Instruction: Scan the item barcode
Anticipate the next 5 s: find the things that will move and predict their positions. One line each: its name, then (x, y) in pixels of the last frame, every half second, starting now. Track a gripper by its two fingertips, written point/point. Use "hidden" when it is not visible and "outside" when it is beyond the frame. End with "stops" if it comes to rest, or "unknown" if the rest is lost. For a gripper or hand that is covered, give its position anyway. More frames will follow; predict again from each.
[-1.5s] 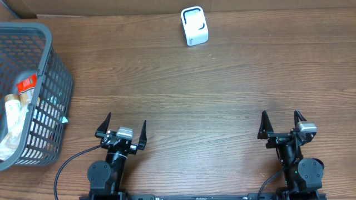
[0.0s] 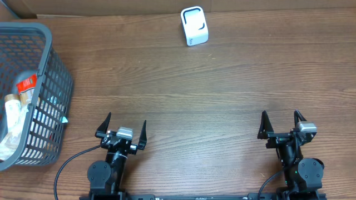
robot's left gripper: (113, 114)/(142, 121) (113, 114)/(142, 121) (113, 114)/(142, 121) (112, 114)/(142, 121) (108, 113)/(139, 119) (90, 87)/(128, 98) (81, 34)/(122, 49) (7, 69)/(47, 53) outside (7, 121)/(26, 97) (19, 127)/(39, 106)

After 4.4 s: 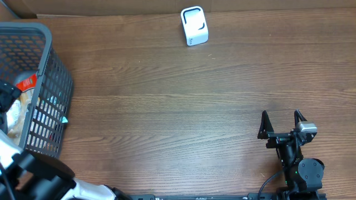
cream plastic pouch: (16, 131) (16, 131) (16, 131) (16, 131) (14, 125) (4, 93) (38, 47) (110, 81) (170, 109) (172, 116) (172, 116)
robot's left gripper: (2, 120)/(20, 94) (18, 127)/(38, 105) (25, 129)/(44, 109) (37, 121)/(40, 118) (27, 116)/(31, 112) outside (34, 32)/(41, 30) (156, 64)/(161, 65) (178, 103)/(191, 105) (153, 58)/(180, 60) outside/(34, 50)

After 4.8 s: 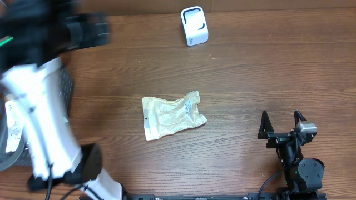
spaghetti pack with red ends: hidden (33, 115) (33, 115) (33, 115) (33, 115) (33, 115) (32, 113) (27, 106) (15, 92) (7, 79) (65, 65)
small teal packet: hidden (53, 111) (53, 111) (53, 111) (53, 111) (53, 111) (53, 111) (52, 108) (49, 103) (48, 101) hidden
white tube with gold cap: (14, 123) (14, 123) (14, 123) (14, 123) hidden hidden hidden hidden (13, 129) (13, 131) (13, 133)
robot's left gripper: (61, 42)/(96, 32) outside/(8, 78) (4, 108)/(29, 89) (4, 103)/(32, 89) (27, 106)/(49, 95) (25, 114)/(45, 100) (30, 110)/(31, 109) (30, 106)/(32, 104) (4, 71)/(6, 70) outside (64, 41)/(67, 41)

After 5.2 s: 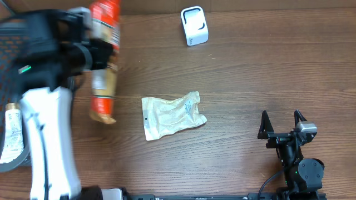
cream plastic pouch: (172, 116) (172, 116) (178, 116) (187, 117) (196, 117) (199, 117) stops
spaghetti pack with red ends: (105, 59) (128, 95) (142, 110) (150, 111) (157, 113) (160, 113) stops
small teal packet: hidden (48, 101) (48, 101) (48, 101) (48, 101) (48, 101) (48, 101) (48, 101) (47, 100) (42, 94) (50, 87)
robot's left gripper: (111, 53)/(114, 52) (138, 92)/(140, 92) (144, 101)/(146, 100) (143, 106)/(164, 101) (98, 46)/(129, 40) outside/(9, 62) (12, 105)/(35, 84) (30, 109)/(50, 93) (42, 113)/(60, 98) (53, 105)/(54, 104) (29, 85)/(30, 84)

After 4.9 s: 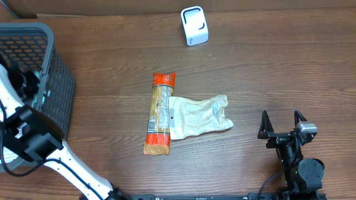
small teal packet: (38, 89) (99, 78) (161, 66) (215, 75) (237, 100) (239, 104) stops
robot's left gripper: (40, 94)/(41, 94) (18, 51)/(19, 50) (136, 46)/(137, 46) (219, 84)/(220, 84) (227, 99)/(243, 103) (180, 46)/(209, 49) (28, 67)/(61, 50) outside/(21, 79) outside/(26, 89) outside/(14, 110) (7, 133)/(32, 120)

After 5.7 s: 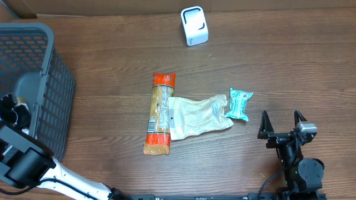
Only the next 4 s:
white tube with gold cap: (19, 127) (12, 73) (38, 52) (120, 78) (142, 101) (143, 107) stops
robot's left gripper: (30, 124)/(31, 123) (11, 66)/(11, 66) (53, 39)/(53, 39) (124, 79)/(124, 79) (143, 105)/(145, 105) (133, 107)/(156, 104) (121, 72)/(149, 69) (84, 79)/(123, 85) (80, 89)/(120, 94)
robot's right gripper: (263, 112)/(293, 111) (263, 112)/(293, 111) (263, 112)/(293, 111) (263, 112)/(293, 111) (263, 112)/(293, 111) (263, 112)/(293, 111) (263, 112)/(293, 111) (257, 115)/(285, 110) (256, 111)/(284, 105)

